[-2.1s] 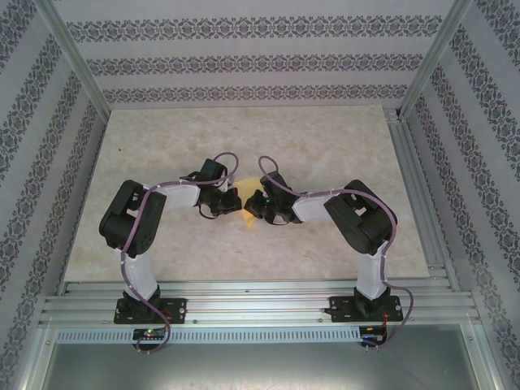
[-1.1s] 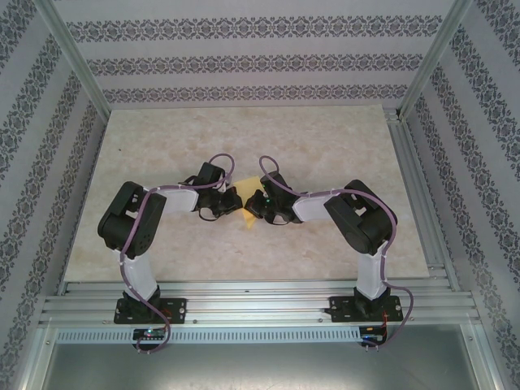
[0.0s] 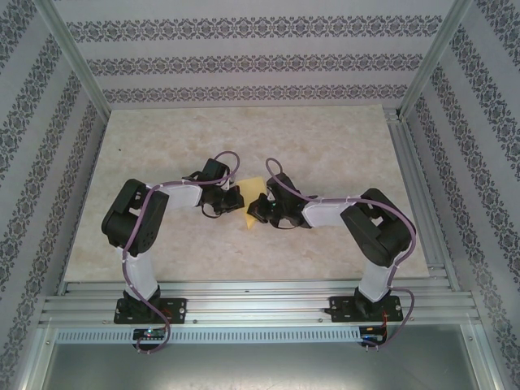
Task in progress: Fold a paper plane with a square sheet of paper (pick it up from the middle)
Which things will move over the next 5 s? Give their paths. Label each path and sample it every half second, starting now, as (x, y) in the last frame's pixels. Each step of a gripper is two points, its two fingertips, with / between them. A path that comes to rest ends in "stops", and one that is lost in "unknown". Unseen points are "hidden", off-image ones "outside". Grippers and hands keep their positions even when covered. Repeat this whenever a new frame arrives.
robot's right gripper: (248, 214)/(248, 214) (248, 224)/(248, 224) (247, 224)/(247, 224) (248, 228)/(248, 228) (248, 228)/(248, 228) (255, 205)/(256, 206) (252, 208)/(253, 208) (258, 211)/(259, 211) (261, 202)/(262, 202) (263, 204)/(264, 205) (264, 197)/(264, 198)

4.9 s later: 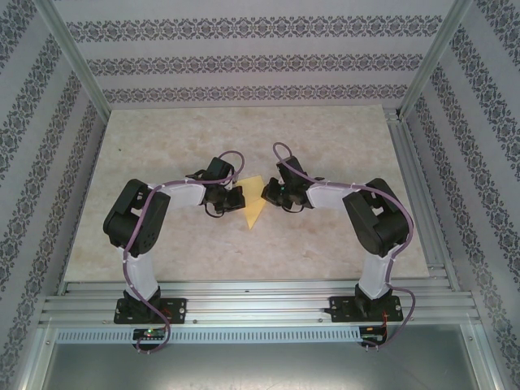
robot's left gripper: (242, 208)/(243, 207) (242, 208)/(243, 207) (242, 208)/(243, 208) (242, 207)/(243, 207) (240, 209)/(246, 207) (252, 221)/(254, 221) (250, 221)/(251, 221) (250, 218)/(252, 217) (247, 220)/(247, 220) stops
robot's right gripper: (263, 197)/(264, 198) (266, 200)/(266, 200) (261, 194)/(262, 194) (257, 206)/(257, 206) (258, 205)/(258, 205) (258, 204)/(258, 205) (258, 204)/(259, 205) (258, 204)/(258, 204) (258, 203)/(259, 204) (251, 206)/(251, 207) (253, 213)/(253, 213)

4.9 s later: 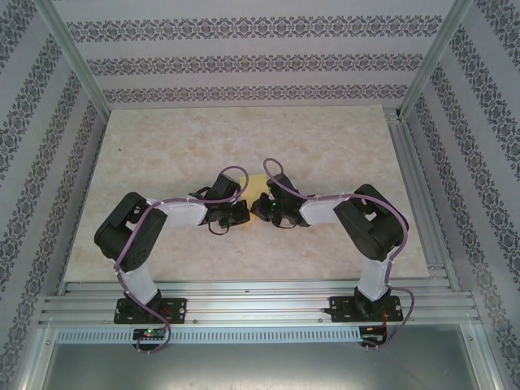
yellow folded paper: (253, 196) (253, 196) (253, 198) (253, 198) (253, 197) (253, 197) (260, 186) (263, 201) (263, 212) (267, 214) (271, 208)
robot's left gripper: (247, 220)/(247, 220) (247, 221)/(248, 220) (248, 220)/(248, 220) (241, 217)/(248, 216) (236, 214)/(245, 212) (231, 214)/(240, 212) (224, 207)/(245, 203) (218, 199)/(243, 200) (218, 208)/(242, 213) (220, 204)/(244, 211) (233, 207)/(252, 220)
robot's right gripper: (251, 212)/(251, 212) (260, 207)/(260, 207) (277, 191)/(277, 191) (269, 193)/(277, 198) (259, 203)/(266, 206) (253, 203)/(257, 205) (260, 194)/(261, 194) (263, 200)/(263, 200) (261, 212)/(263, 213) (260, 215)/(266, 220) (271, 215)/(271, 215)

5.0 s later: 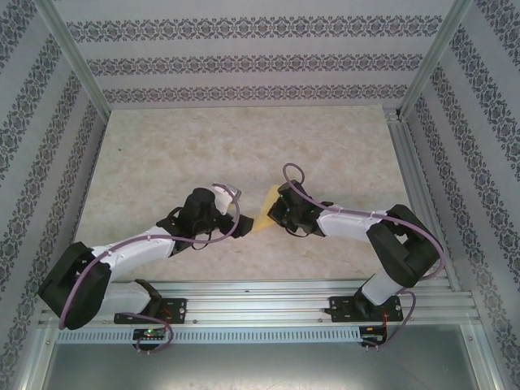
yellow folded paper: (271, 208) (267, 211) (270, 211) (278, 212) (287, 213) (290, 211) (286, 212) (283, 211) (281, 211) stops
robot's left gripper: (233, 207)/(252, 219) (247, 211)/(259, 225) (255, 212)/(262, 221) (260, 213)/(262, 215) (266, 217)/(267, 218) (271, 221)/(272, 222) (271, 225)/(272, 226) (273, 216)/(279, 219) (274, 218)/(276, 219) (267, 220)/(269, 221) (267, 217)/(271, 218)
robot's right gripper: (271, 215)/(271, 215) (268, 208)/(268, 208) (265, 207)/(265, 207) (267, 202)/(270, 207) (286, 200)/(293, 209) (287, 212)/(295, 218) (282, 210)/(289, 215) (281, 211)/(288, 216) (280, 207)/(287, 212) (284, 206)/(290, 211) (277, 205)/(284, 210)

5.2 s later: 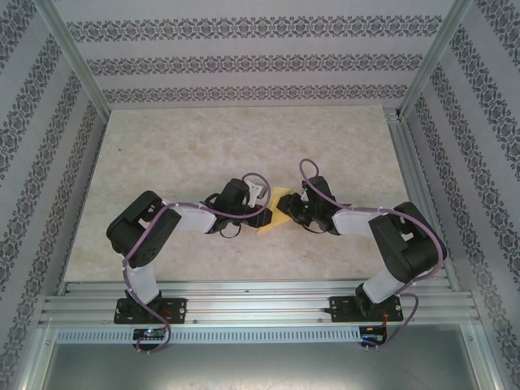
robot's left gripper: (267, 216)/(272, 217) (266, 212)/(271, 213) (268, 216)/(271, 216) (268, 218)/(271, 218) (268, 217)/(271, 217) (269, 217)/(272, 217) (269, 217)/(274, 217) (255, 211)/(264, 210) (260, 216)/(267, 215) (265, 214)/(271, 214) (266, 213)/(274, 213)

